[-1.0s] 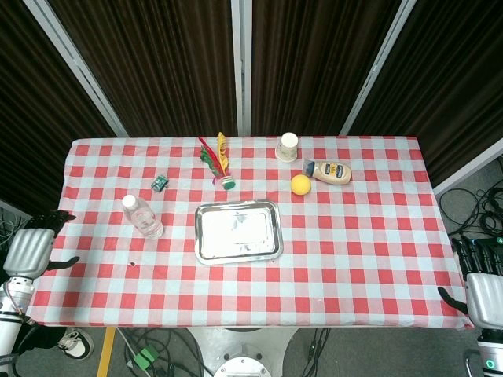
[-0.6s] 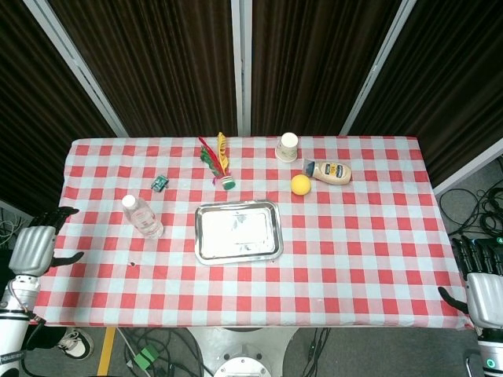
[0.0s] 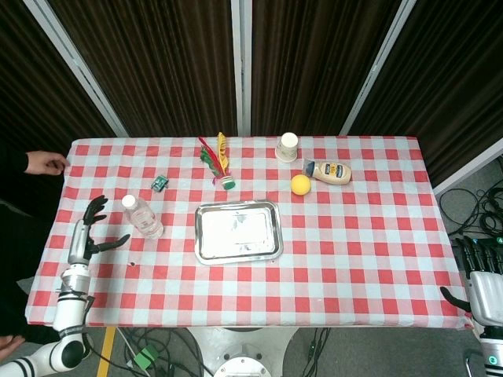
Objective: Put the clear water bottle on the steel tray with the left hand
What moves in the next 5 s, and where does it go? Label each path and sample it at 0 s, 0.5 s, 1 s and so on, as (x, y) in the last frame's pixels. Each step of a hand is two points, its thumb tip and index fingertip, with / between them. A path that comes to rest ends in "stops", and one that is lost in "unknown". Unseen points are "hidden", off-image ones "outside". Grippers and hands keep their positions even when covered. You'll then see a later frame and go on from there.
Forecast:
clear water bottle: (143, 217) (143, 217) (149, 221) (148, 212) (156, 170) (155, 167) (157, 182) (158, 180) (180, 198) (201, 212) (210, 212)
left robot hand: (130, 235)/(108, 199) (154, 226)/(134, 192) (171, 228)/(157, 198) (169, 210)/(157, 196) (181, 171)/(168, 152) (181, 170)/(168, 150) (180, 184)/(168, 166) (182, 181)/(169, 164) (203, 198)/(191, 182) (222, 212)/(211, 196) (230, 212)/(219, 196)
person's left hand: (61, 172)/(70, 165) (22, 182)/(26, 186) outside outside outside outside outside outside outside outside outside

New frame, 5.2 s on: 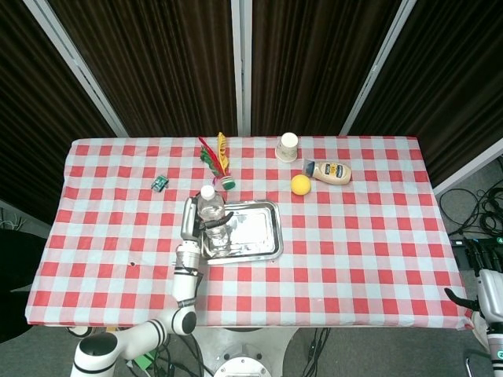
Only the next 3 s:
left robot hand: (233, 212)/(222, 196) (234, 211)/(225, 192) (235, 212)/(225, 192) (233, 214)/(220, 184) (224, 204)/(210, 170) (204, 181)/(188, 140) (153, 187)/(144, 148)

